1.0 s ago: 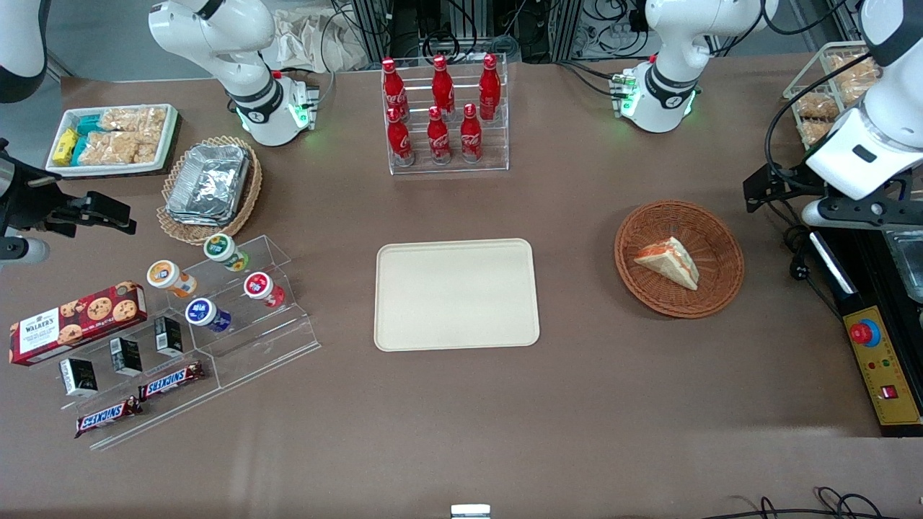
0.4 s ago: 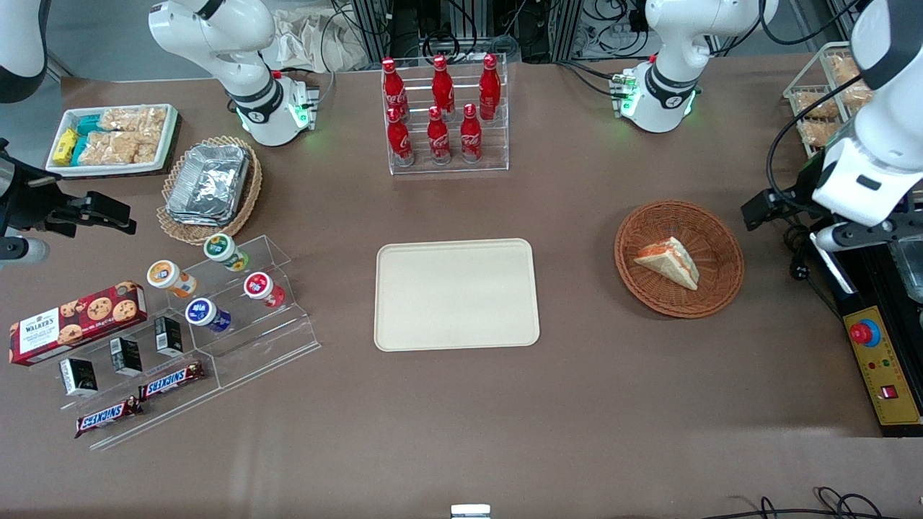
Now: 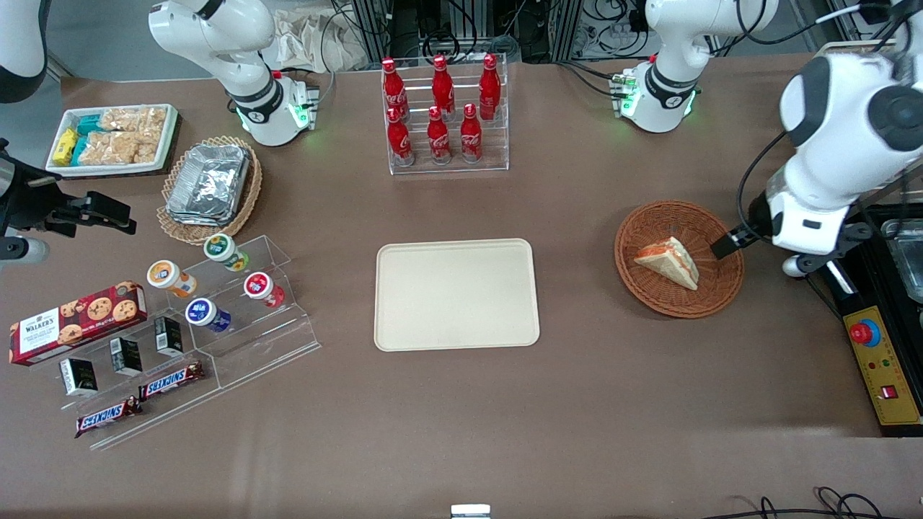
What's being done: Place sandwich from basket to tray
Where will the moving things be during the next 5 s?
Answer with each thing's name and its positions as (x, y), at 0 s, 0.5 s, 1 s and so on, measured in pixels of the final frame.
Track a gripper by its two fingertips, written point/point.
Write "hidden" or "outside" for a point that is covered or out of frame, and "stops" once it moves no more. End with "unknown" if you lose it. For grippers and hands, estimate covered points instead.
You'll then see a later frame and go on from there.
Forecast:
wrapped triangular sandwich: (668, 261) (668, 261) (668, 261) (668, 261) (671, 258) (691, 241) (714, 208) (668, 200) (582, 243) (523, 275) (520, 282)
gripper: (718, 256)/(758, 233) (697, 271)/(722, 240) (688, 283)/(704, 248) (675, 274)/(691, 242) (670, 264)/(682, 239) (688, 249)/(694, 239) (736, 199)/(745, 193) (637, 179)/(649, 176) (534, 228)/(544, 228) (519, 267)/(527, 267) (514, 275)/(528, 275)

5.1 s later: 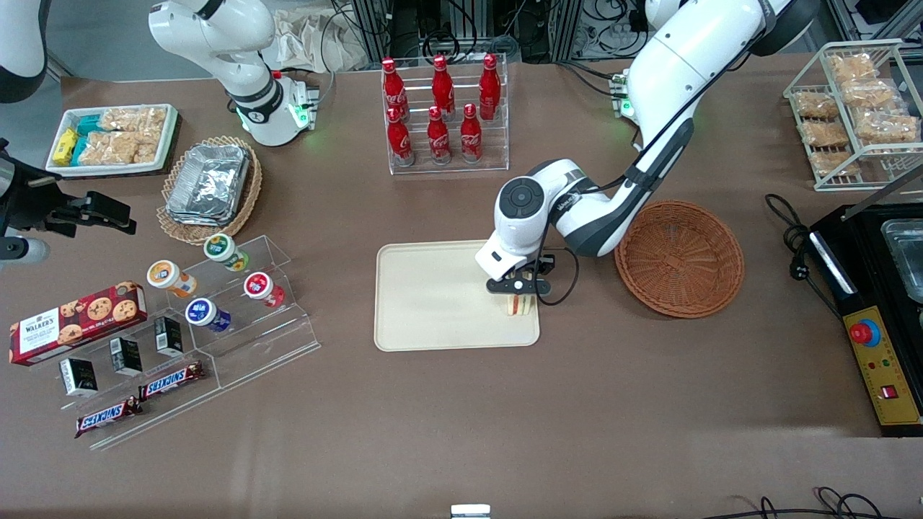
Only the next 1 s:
gripper: (509, 275)/(529, 276) (501, 282)/(540, 279) (567, 281)/(614, 267)

